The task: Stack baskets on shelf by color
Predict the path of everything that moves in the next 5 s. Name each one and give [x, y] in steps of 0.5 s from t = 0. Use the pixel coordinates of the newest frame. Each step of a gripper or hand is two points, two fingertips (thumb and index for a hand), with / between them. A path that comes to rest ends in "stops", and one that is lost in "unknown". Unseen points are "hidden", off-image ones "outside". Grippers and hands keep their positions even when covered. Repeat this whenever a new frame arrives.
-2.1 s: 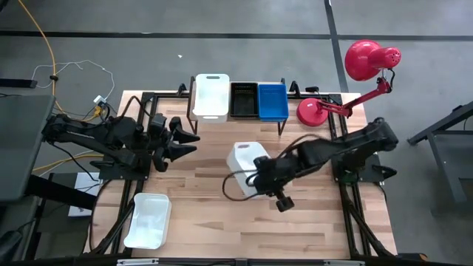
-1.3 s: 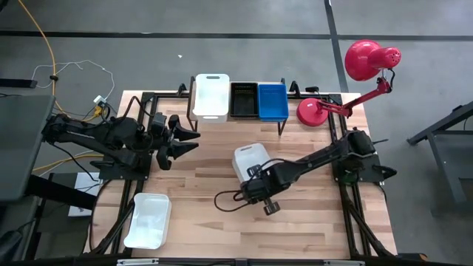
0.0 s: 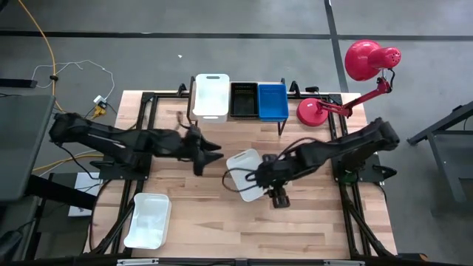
white plastic basket: [248, 175] [250, 175] [251, 175] [251, 175] [249, 177] [238, 188] [217, 126] [208, 89] [208, 86] [208, 90] [208, 91]
human hand: outside outside outside outside outside outside outside outside [131, 258]/[123, 252] [138, 254]/[130, 247] [140, 251]/[132, 243]
robot's left gripper: [221, 148]/[223, 155] [231, 152]/[234, 160] [233, 156]/[237, 163] [230, 160]/[234, 168] [230, 163]/[233, 169] [230, 170]/[230, 170] [199, 106]/[199, 106] [191, 65]/[191, 65] [190, 62]/[190, 62] [194, 64]/[194, 64] [195, 65]/[196, 66]
robot's right gripper: [264, 194]/[262, 184] [280, 178]/[280, 167] [293, 178]/[295, 168] [304, 174]/[308, 164] [303, 184]/[307, 176] [302, 181]/[307, 173] [300, 176]/[305, 169] [299, 175]/[304, 168] [297, 173]/[302, 166] stops

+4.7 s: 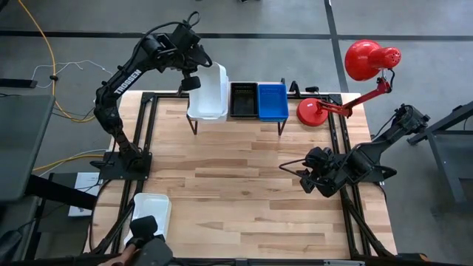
human hand: [140, 253]/[133, 245] [139, 250]/[131, 242] [132, 256]/[123, 248] outside outside outside outside outside outside outside outside
robot's left gripper: [195, 65]/[195, 65] [195, 63]/[196, 67] [190, 58]/[195, 66] [181, 80]/[188, 83] [186, 89]/[194, 90] [191, 91]/[197, 91] [193, 88]/[194, 88] [193, 78]/[193, 78] [190, 81]/[190, 81] [191, 87]/[191, 87] [192, 89]/[192, 89]

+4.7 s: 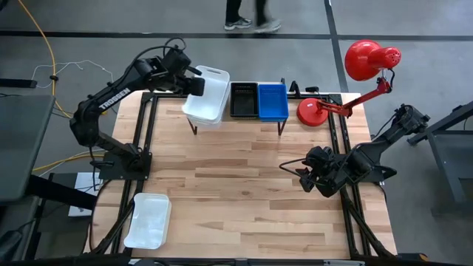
robot's left gripper: [192, 89]/[192, 89] [192, 89]/[193, 89] [189, 83]/[195, 84] [193, 107]/[195, 112] [199, 138]/[199, 138] [211, 129]/[211, 129] [223, 125]/[223, 125] [230, 120]/[230, 120] [205, 103]/[205, 103] [187, 138]/[187, 140] [161, 215]/[158, 224]
robot's right gripper: [296, 170]/[301, 163] [296, 170]/[302, 163] [296, 170]/[302, 163] [296, 170]/[301, 163] [295, 169]/[301, 163] [294, 164]/[301, 159] [294, 164]/[300, 159] [294, 164]/[301, 159] [294, 165]/[300, 160] [293, 161]/[299, 155] [293, 162]/[299, 157]

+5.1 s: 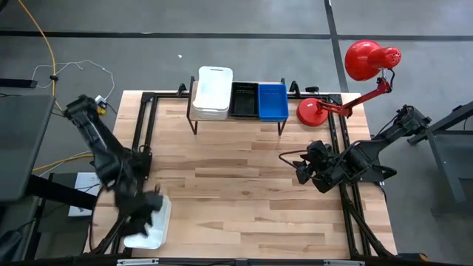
white plastic basket: [148, 221] [149, 218] [152, 211] [157, 196] [157, 196] [157, 196] [185, 179] [200, 100] [210, 78] [211, 78] [213, 81]
robot's left gripper: [152, 227]/[148, 236] [141, 251]/[137, 262] [152, 238]/[149, 249] [163, 222]/[160, 233] [161, 218]/[162, 229] [163, 217]/[164, 224] [175, 215]/[175, 215] [198, 131]/[198, 131] [210, 106]/[210, 106] stops

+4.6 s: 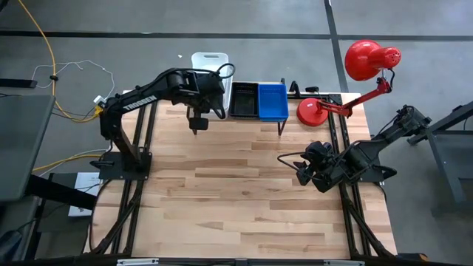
robot's left gripper: [208, 107]/[208, 107] [211, 104]/[211, 106] [209, 98]/[209, 106] [215, 101]/[215, 108] [212, 98]/[212, 98] [210, 101]/[210, 101] [208, 102]/[208, 102] [207, 96]/[207, 103] [201, 90]/[201, 98] [189, 84]/[189, 84] [192, 95]/[192, 95]

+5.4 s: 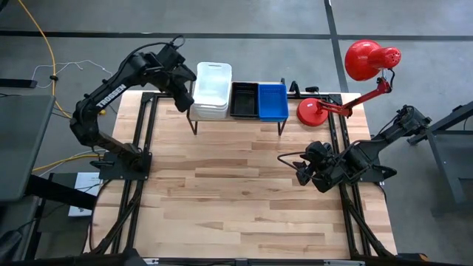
robot's left gripper: [189, 98]/[189, 98] [189, 93]/[189, 93] [192, 96]/[192, 96] [191, 92]/[191, 92] [192, 95]/[192, 95] [190, 97]/[190, 97] [192, 95]/[192, 95] [193, 98]/[193, 98] [189, 84]/[189, 84] [198, 139]/[198, 139] [169, 134]/[169, 134]

